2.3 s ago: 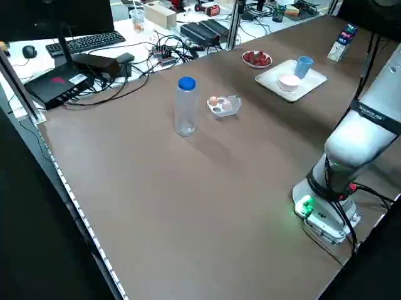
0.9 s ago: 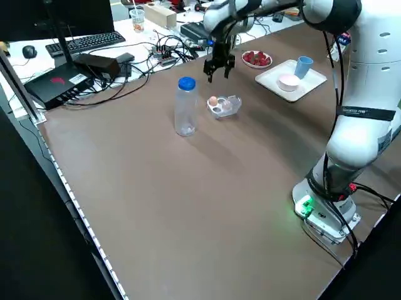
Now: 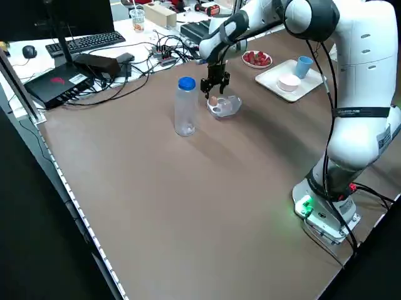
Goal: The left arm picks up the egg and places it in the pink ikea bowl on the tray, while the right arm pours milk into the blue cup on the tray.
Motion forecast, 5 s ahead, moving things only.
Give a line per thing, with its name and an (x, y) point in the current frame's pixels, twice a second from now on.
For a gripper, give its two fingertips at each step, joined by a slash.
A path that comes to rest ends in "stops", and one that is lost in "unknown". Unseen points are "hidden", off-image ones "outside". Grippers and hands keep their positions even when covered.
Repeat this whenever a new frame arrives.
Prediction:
brown egg: (213, 101) (214, 101) (215, 102) (216, 103) (217, 104) (219, 105) (219, 106) (220, 106) (221, 107) (220, 106) (219, 103)
clear plastic egg box: (224, 106) (225, 106) (226, 107) (227, 108) (229, 109) stops
left gripper: (207, 98)/(221, 93) (208, 100)/(220, 96) (209, 102)/(219, 98) (210, 103)/(219, 99) (212, 104)/(219, 100) (213, 104)/(219, 101) (214, 104)/(219, 101) (214, 106)/(221, 102) stops

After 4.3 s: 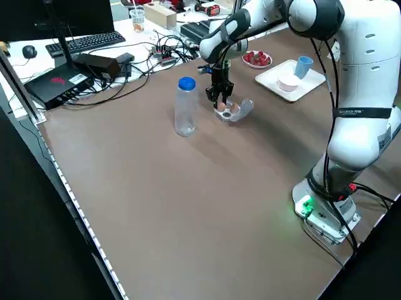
brown egg: (221, 107) (220, 105) (218, 102) (223, 83) (244, 69) (269, 67) (290, 71) (297, 75) (294, 78) (291, 81) (290, 81)
blue and white milk carton: (342, 43) (342, 42) (341, 41) (340, 35) (339, 27) hidden hidden hidden hidden hidden hidden
left gripper: (216, 109)/(224, 105) (214, 106)/(223, 102) (213, 103)/(221, 100) (218, 85)/(225, 81) (240, 70)/(247, 67) (265, 69)/(271, 65) (287, 75)/(291, 68) (291, 75)/(294, 68) (283, 71)/(286, 64) (275, 67)/(278, 60) (255, 54)/(266, 49)
right gripper: (339, 35)/(350, 41) (338, 34)/(350, 40) (338, 34)/(349, 39) (337, 28)/(348, 34) (335, 20)/(347, 26) outside outside outside outside outside outside

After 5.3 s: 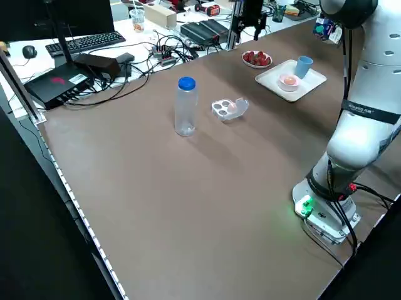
blue and white milk carton: (328, 30) (334, 25) (341, 20) (341, 24) (342, 28) (342, 31) (342, 35) (344, 37) (345, 39) stops
left gripper: (237, 42)/(256, 40) (235, 34)/(254, 32) (233, 26)/(252, 24) (233, 25)/(251, 22) (232, 25)/(251, 22) stops
right gripper: (323, 19)/(326, 37) (328, 16)/(336, 28) (333, 13)/(345, 19) (335, 17)/(347, 21) (336, 21)/(348, 25) (337, 25)/(349, 30) (338, 29)/(350, 34) (339, 31)/(351, 36) (340, 33)/(352, 39) (339, 34)/(352, 41) (338, 36)/(353, 43)

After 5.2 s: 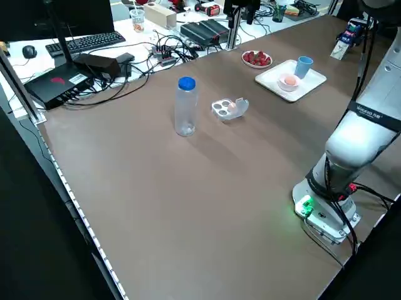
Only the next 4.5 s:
right gripper: (337, 36)/(353, 44) (343, 32)/(358, 40) (348, 28)/(362, 36) outside outside outside outside outside outside outside

